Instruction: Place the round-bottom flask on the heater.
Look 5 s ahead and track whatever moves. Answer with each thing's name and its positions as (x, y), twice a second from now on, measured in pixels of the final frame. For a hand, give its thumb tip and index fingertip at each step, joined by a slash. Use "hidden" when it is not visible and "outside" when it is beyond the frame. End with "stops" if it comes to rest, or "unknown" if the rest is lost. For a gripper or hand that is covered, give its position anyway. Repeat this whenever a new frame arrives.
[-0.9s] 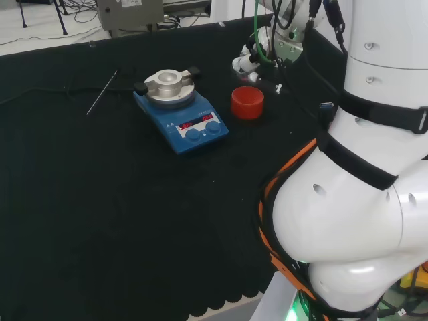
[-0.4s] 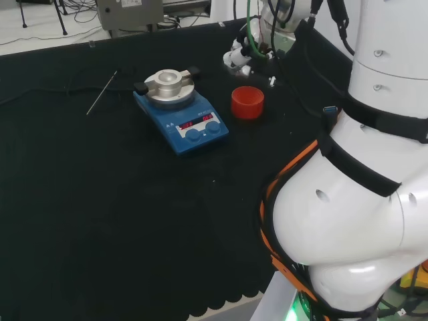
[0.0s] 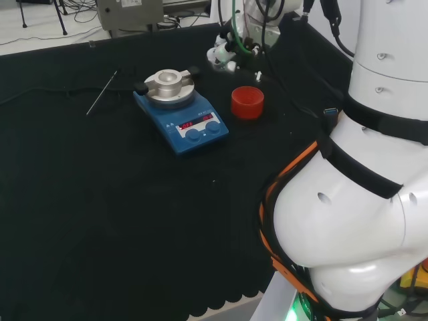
clear glass round-bottom flask: (221, 66) (201, 63) (187, 65) (173, 68) (170, 70) (169, 73) (168, 76) stops
robot hand: (229, 67)/(213, 60) (210, 62)/(194, 57) (196, 63)/(180, 59) (183, 64)/(166, 62) (179, 66)/(162, 64) (177, 68)/(161, 66) (177, 71)/(161, 69) (176, 72)/(160, 71) (175, 73)/(160, 70) (177, 72)/(160, 67) (178, 70)/(159, 66)

